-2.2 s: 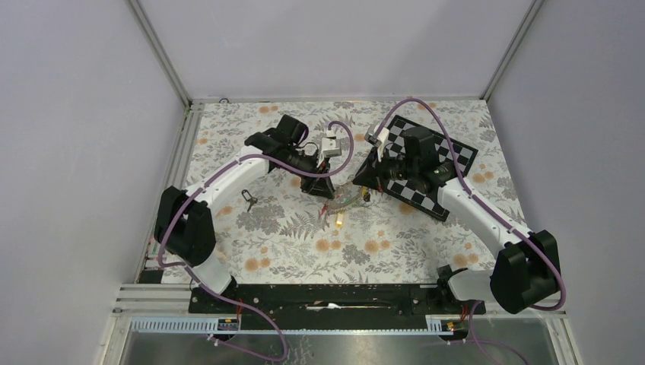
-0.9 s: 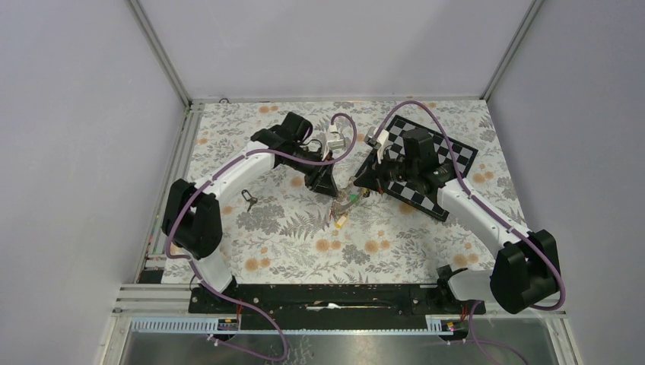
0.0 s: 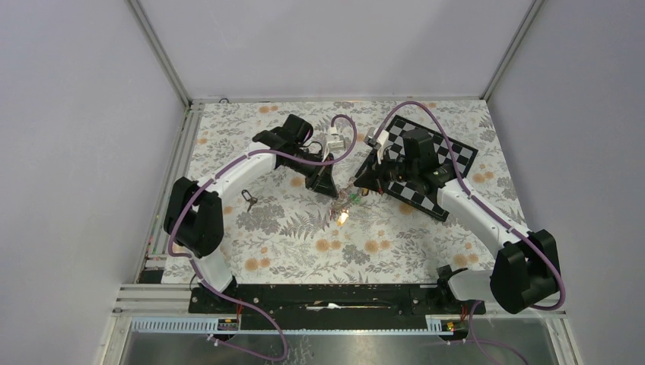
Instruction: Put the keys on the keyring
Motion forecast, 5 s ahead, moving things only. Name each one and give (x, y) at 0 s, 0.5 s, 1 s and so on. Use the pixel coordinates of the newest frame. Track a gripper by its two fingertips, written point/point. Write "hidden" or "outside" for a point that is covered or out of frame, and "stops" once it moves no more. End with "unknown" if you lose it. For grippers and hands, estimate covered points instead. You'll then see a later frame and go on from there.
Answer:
robot's left gripper: (338, 197)/(338, 197) (341, 199)/(341, 199) (349, 194)/(349, 193) (352, 185)/(352, 185) (323, 158)/(328, 157) (322, 176)/(333, 174) (328, 180)/(331, 179) (326, 185)/(329, 184) (321, 187)/(328, 186) (319, 187)/(327, 188) (318, 194)/(323, 195)
robot's right gripper: (355, 183)/(355, 183) (358, 183)/(358, 183) (362, 182)/(367, 172) (360, 188)/(365, 176) (361, 190)/(367, 178) (364, 191)/(370, 178) stops

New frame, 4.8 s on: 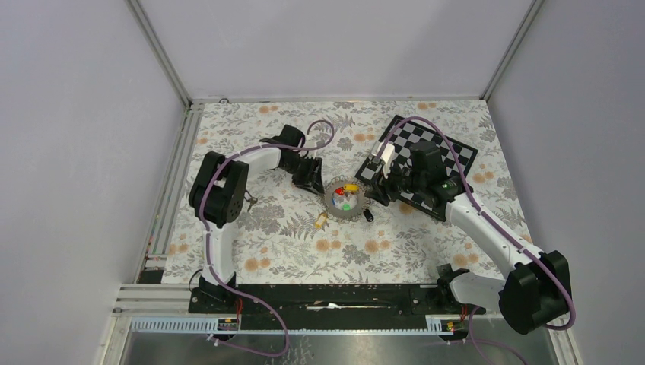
large metal keyring with tagged keys: (344, 199) (344, 199) (344, 199) (340, 200) (337, 208) (336, 217) (336, 219) (336, 215) (337, 217) (340, 213) (340, 210)
robot's left gripper: (317, 193)/(323, 193) (321, 195)/(323, 195) (323, 195)/(323, 195) (327, 185)/(327, 185) (332, 191)/(332, 191) (334, 201)/(334, 201) (335, 202)/(335, 202) (333, 194)/(332, 197) (334, 191)/(332, 197) (332, 193)/(332, 195) (333, 191)/(333, 192)
robot's right gripper: (365, 194)/(371, 181) (365, 195)/(371, 182) (365, 195)/(371, 182) (356, 193)/(360, 181) (343, 185)/(345, 174) (338, 198)/(338, 186) (336, 199)/(335, 198) (339, 197)/(339, 197) stops

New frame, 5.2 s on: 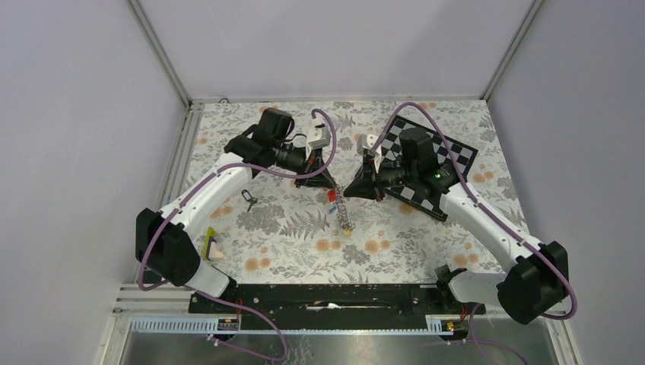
large metal keyring with tagged keys: (341, 209) (332, 220) (325, 229) (324, 231) (324, 231) (324, 231) (324, 231) (325, 230) (325, 226) (323, 227) (319, 230)
robot's left gripper: (335, 186)/(335, 186) (335, 186)/(335, 186) (333, 186)/(333, 186) (310, 195)/(316, 210) (314, 197)/(322, 203) (313, 201)/(320, 206) (311, 210)/(316, 214) (313, 211)/(315, 212) (318, 204)/(319, 205) (323, 205)/(324, 206) (310, 193)/(320, 208)
robot's right gripper: (343, 193)/(343, 193) (345, 194)/(345, 193) (350, 190)/(350, 190) (363, 189)/(365, 181) (370, 190)/(375, 180) stops

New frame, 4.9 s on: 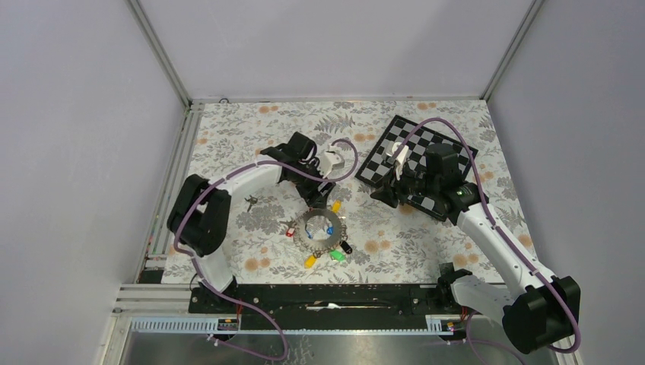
large metal keyring with tagged keys: (319, 230) (319, 230) (319, 229) (319, 228) (321, 218) (324, 206) (327, 202) (328, 208) (325, 215) (325, 219) (327, 222)
robot's left gripper: (317, 194)/(325, 208) (293, 200)/(303, 208) (298, 212)/(303, 215) (301, 215)/(301, 215) (306, 200)/(306, 200) (315, 192)/(315, 192) (321, 185)/(321, 185) (321, 196)/(321, 196) (321, 199)/(321, 199) stops
robot's right gripper: (371, 195)/(376, 184) (371, 195)/(376, 185) (371, 196)/(376, 185) (371, 197)/(376, 186) (369, 197)/(374, 186) (359, 192)/(362, 182) (343, 187)/(345, 176) (333, 189)/(333, 177) (327, 202)/(326, 191) (324, 203)/(323, 195) (321, 200)/(321, 200)

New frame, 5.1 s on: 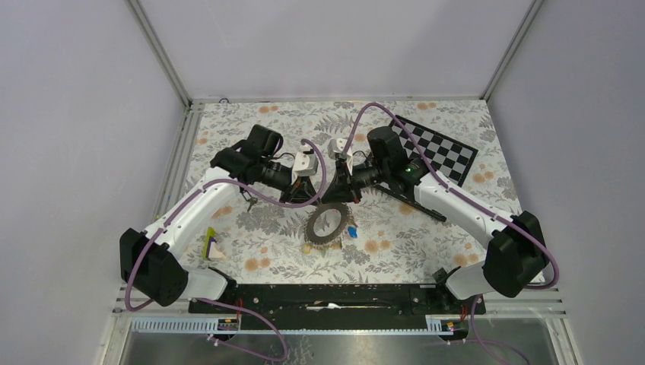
robot's left gripper: (321, 203)/(321, 204) (317, 191)/(315, 204) (318, 190)/(315, 206) (321, 198)/(319, 213) (322, 194)/(321, 208) (320, 202)/(317, 215) (324, 198)/(322, 209) stops

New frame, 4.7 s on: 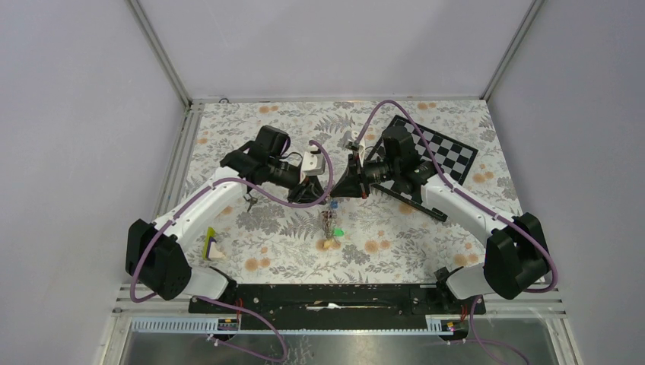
large metal keyring with tagged keys: (330, 220) (331, 219) (329, 217) (329, 214) (329, 213) (329, 211) (332, 209) stops
robot's left gripper: (327, 198)/(327, 202) (327, 200)/(327, 200) (326, 201)/(326, 201) (324, 196)/(324, 196) (330, 189)/(330, 189) (334, 186)/(334, 186) (334, 187)/(334, 187) (335, 186)/(334, 187) (337, 184)/(336, 192) (343, 184)/(342, 188) (341, 190)/(341, 190)
robot's right gripper: (330, 193)/(330, 193) (331, 193)/(331, 193) (331, 191)/(331, 191) (336, 188)/(337, 182) (340, 188)/(341, 175) (335, 192)/(335, 184) (334, 188)/(334, 188) (337, 189)/(337, 189) stops

